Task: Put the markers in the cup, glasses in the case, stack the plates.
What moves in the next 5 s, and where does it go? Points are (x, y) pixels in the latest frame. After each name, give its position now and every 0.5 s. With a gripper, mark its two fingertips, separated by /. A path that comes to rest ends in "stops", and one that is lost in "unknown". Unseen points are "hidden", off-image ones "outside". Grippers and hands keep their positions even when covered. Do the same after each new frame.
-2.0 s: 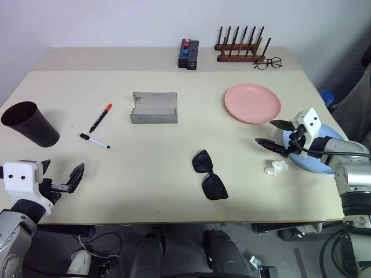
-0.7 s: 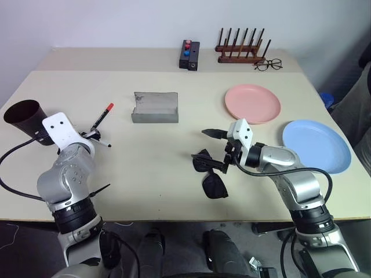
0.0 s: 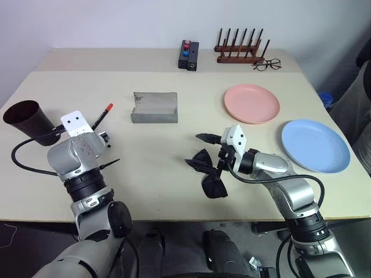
white marker with black cap: (94, 141) hidden (44, 111) hidden hidden hidden hidden hidden hidden (26, 123) (26, 123)
tall dark cup: (31, 123) (31, 123) (31, 123) (31, 123) (31, 123) (32, 122) (37, 120) (39, 118) (34, 119) (31, 119) (31, 119)
left gripper: (84, 142)/(100, 139) (90, 140)/(93, 141) (35, 111)/(38, 112) (13, 115)/(17, 115) (17, 119)/(21, 119) (22, 122)/(27, 121) (18, 123)/(33, 118) (21, 115)/(47, 108) (39, 96)/(70, 91) (67, 95)/(99, 93) (76, 116)/(100, 116)
right gripper: (195, 136)/(184, 160) (191, 136)/(180, 160) (185, 134)/(175, 160) (181, 130)/(170, 156) (179, 123)/(168, 148) stops

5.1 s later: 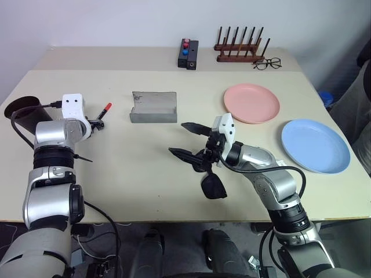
black marker with red cap: (101, 118) (94, 112) hidden hidden hidden hidden (63, 97) (77, 101) (91, 105) (103, 108) (104, 108)
left gripper: (78, 120)/(100, 120) (76, 108)/(80, 107) (14, 76)/(18, 76) (13, 104)/(18, 103) (16, 113)/(21, 112) (15, 114)/(23, 113) (5, 111)/(28, 107) (34, 112)/(56, 109) (63, 114)/(84, 111) (89, 115)/(106, 113) (98, 116)/(106, 115)

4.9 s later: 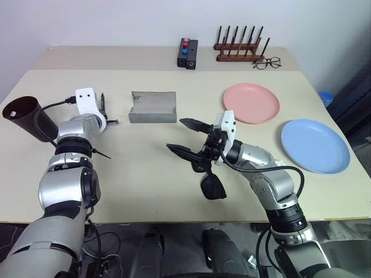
black marker with red cap: (103, 107) (106, 109) (106, 109) (106, 109) hidden hidden (96, 138) (94, 137) hidden hidden hidden
left gripper: (100, 113)/(105, 112) (91, 130)/(110, 126) (89, 108)/(109, 105) (99, 113)/(113, 110) (100, 121)/(104, 120) (92, 137)/(98, 136) (88, 138)/(100, 136) (70, 119)/(74, 118) (24, 87)/(28, 86) (17, 106)/(21, 105) (14, 114)/(20, 112)
right gripper: (179, 120)/(166, 144) (180, 122)/(168, 147) (177, 122)/(165, 147) (180, 122)/(167, 146) (181, 123)/(168, 147) (182, 123)/(169, 147) (182, 124)/(169, 148) (181, 122)/(168, 147) (180, 119)/(167, 143) (181, 111)/(167, 134) (181, 111)/(167, 134)

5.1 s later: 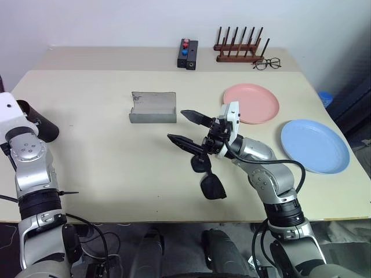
gray glasses case: (154, 108) (154, 108) (154, 108) (154, 108) (154, 127) (154, 146) (154, 161) stops
black sunglasses: (209, 175) (209, 175) (209, 175) (209, 175) (209, 175) (209, 175) (209, 175) (209, 175) (209, 172) (209, 158) (179, 153)
left gripper: (13, 115)/(20, 113) (9, 101)/(34, 96) (50, 69)/(86, 66) (136, 109)/(152, 124) (139, 132)/(150, 145) (142, 154)/(147, 167) (145, 167)/(145, 177) (144, 172)/(146, 183) (140, 173)/(144, 184) (122, 158)/(128, 168) (108, 156)/(115, 164)
right gripper: (180, 111)/(167, 135) (181, 112)/(167, 136) (185, 116)/(173, 141) (208, 127)/(198, 153) (213, 137)/(203, 161) (218, 147)/(207, 169) (219, 159)/(208, 175) (214, 164)/(206, 174) (209, 166)/(205, 170) (209, 155)/(206, 158) (180, 151)/(177, 155)

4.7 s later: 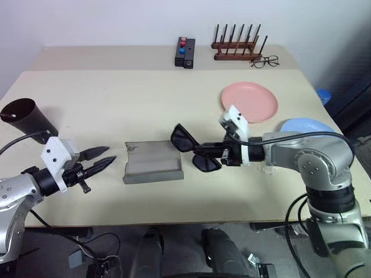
gray glasses case: (154, 161) (154, 161) (153, 163) (152, 164) (152, 164) (153, 167) (152, 174) stops
black sunglasses: (195, 149) (168, 155) (155, 162) (153, 166) (154, 166) (154, 166) hidden hidden hidden hidden hidden
pink plate: (252, 103) (252, 103) (252, 103) (252, 103) (252, 103) (252, 103) (252, 103) (252, 103) (254, 100) (285, 106) (313, 131)
left gripper: (110, 147)/(117, 156) (107, 161)/(114, 168) (106, 166)/(114, 172) (108, 147)/(113, 151) (130, 132)/(132, 134) (147, 144)/(148, 146) (143, 169)/(144, 171) (143, 145)/(145, 147) (151, 147)/(153, 150) (168, 147)/(170, 150) (180, 145)/(181, 148)
right gripper: (196, 147)/(193, 151) (169, 153)/(167, 157) (154, 158)/(153, 165) (161, 144)/(160, 158) (181, 143)/(179, 164) (193, 144)/(190, 166) (193, 141)/(190, 162) (223, 114)/(214, 130) (237, 114)/(233, 122) (277, 123)/(275, 128) (307, 140)/(302, 153)

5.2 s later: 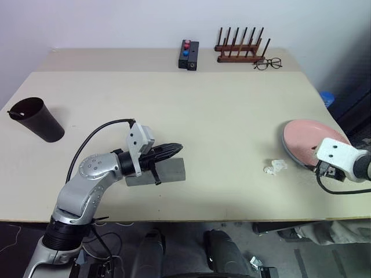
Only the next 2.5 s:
crumpled white tissue: (276, 167) (276, 167) (285, 146) (305, 135) (297, 144) (298, 144)
left gripper: (181, 145)/(183, 147) (179, 146)/(181, 148) (173, 143)/(174, 145) (162, 141)/(164, 144) (135, 141)/(137, 143) (82, 142)/(85, 144)
right gripper: (312, 148)/(305, 166) (275, 158)/(270, 174) (285, 140)/(281, 148) (305, 131)/(302, 135) (282, 112)/(272, 129) (249, 107)/(240, 123)

